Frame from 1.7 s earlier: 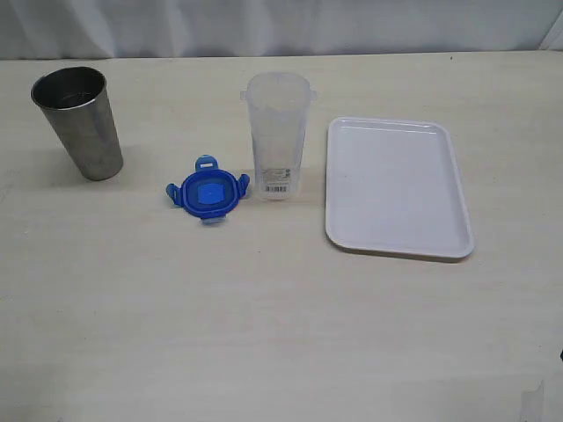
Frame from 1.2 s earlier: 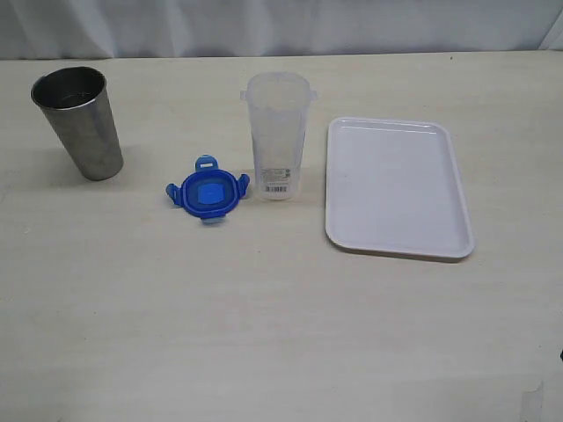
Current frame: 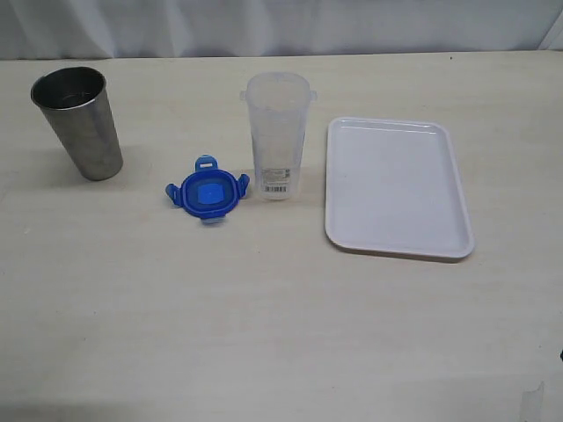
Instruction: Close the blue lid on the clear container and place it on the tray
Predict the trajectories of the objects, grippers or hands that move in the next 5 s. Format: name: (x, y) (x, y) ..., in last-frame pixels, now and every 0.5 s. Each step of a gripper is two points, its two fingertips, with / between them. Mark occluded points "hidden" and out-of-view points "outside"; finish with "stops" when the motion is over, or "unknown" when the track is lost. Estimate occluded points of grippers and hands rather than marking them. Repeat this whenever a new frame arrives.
stainless steel cup: (80, 122) (80, 122) (80, 122) (80, 122) (80, 122) (80, 122) (80, 122) (80, 122) (80, 122) (86, 123) (101, 125)
robot's left gripper: outside outside/(54, 122) (25, 118)/(103, 134) (43, 108)/(116, 123) (50, 92)/(121, 106) (52, 93)/(122, 106) (46, 92)/(117, 104) (52, 108)/(121, 119) (56, 92)/(125, 103) (65, 93)/(119, 103) (87, 93)/(137, 105)

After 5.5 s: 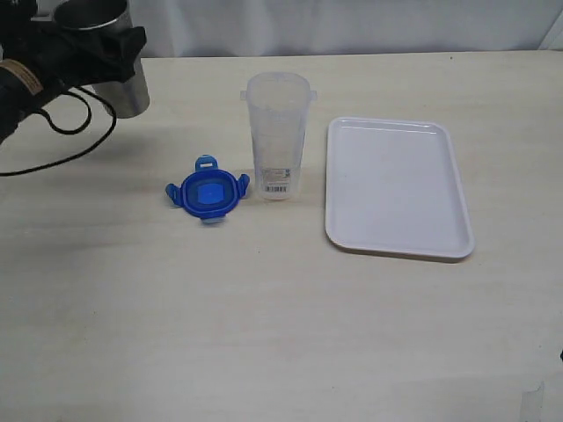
stainless steel cup: (106, 55) (159, 33) (220, 19) (240, 28) (241, 25) (230, 18) (234, 18) (237, 18) stops
robot's left gripper: (95, 19)/(145, 30) outside outside outside/(287, 12) outside/(286, 21) outside/(278, 19) outside/(280, 25) outside/(275, 31) outside/(272, 33) outside/(269, 34) outside/(268, 34)

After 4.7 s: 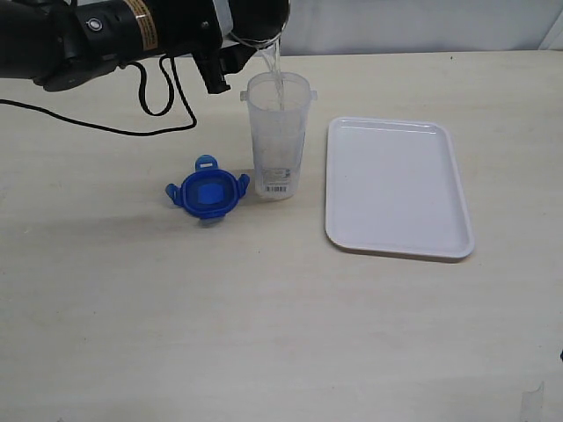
stainless steel cup: (240, 17) (240, 17) (240, 16) (234, 21) (200, 34) (161, 36) (150, 42) (157, 49) (160, 49) (166, 50) (173, 52)
robot's left gripper: outside/(269, 34) outside/(267, 34) outside/(265, 34) outside/(272, 32) outside/(249, 18) (122, 4)/(169, 14) (135, 11)/(177, 17) (145, 21)/(187, 32) (145, 21)/(186, 31) (151, 22)/(192, 32) (162, 24)/(205, 36)

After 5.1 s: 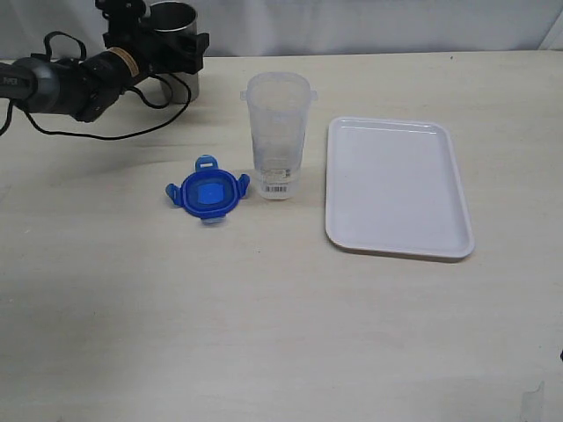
robot's left gripper: (163, 25)/(207, 37) (165, 28)/(208, 41) (165, 36)/(208, 50) (162, 41)/(205, 53) (155, 50)/(199, 62) (145, 67)/(191, 80) (134, 65)/(182, 77) (167, 18)/(212, 34) outside/(192, 7) outside outside/(56, 64)

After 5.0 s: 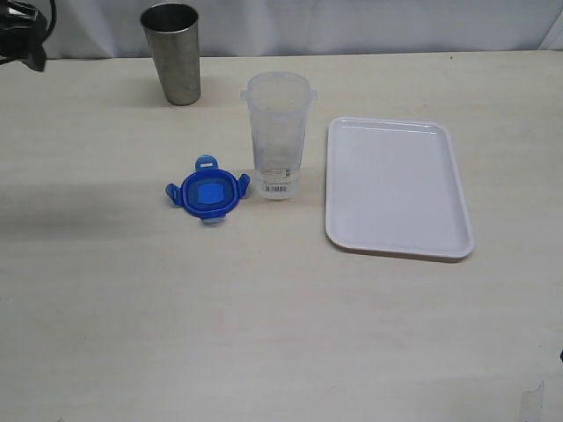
robot's left gripper: outside/(56, 64) (76, 111)/(136, 121) (107, 149)/(143, 149) (118, 186)/(152, 173) (144, 185)/(158, 181) (140, 186)/(172, 181) (164, 191)/(180, 186) (164, 190)/(180, 186) (164, 199)/(186, 193) (161, 194)/(184, 190) (160, 194)/(182, 190)

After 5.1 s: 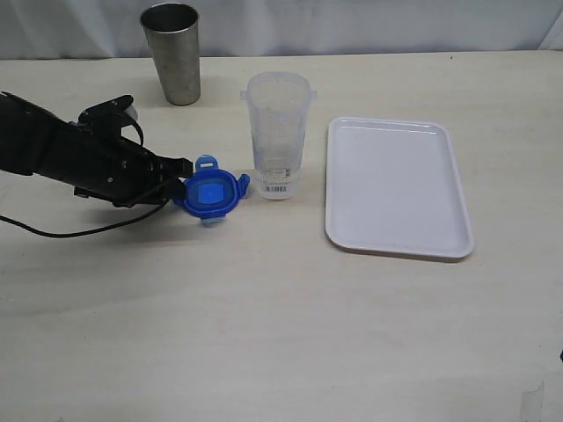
blue clip lid: (209, 191) (209, 191) (211, 196) (209, 192) (204, 181) (187, 146) (161, 95) (160, 25) (192, 9) (232, 7) (255, 6)
robot's left gripper: (161, 194)/(183, 191) (160, 194)/(182, 190) (167, 199)/(179, 197) (170, 200)/(177, 198) (171, 178)/(172, 178) (161, 132)/(162, 132) (134, 80)/(135, 80) outside outside outside outside

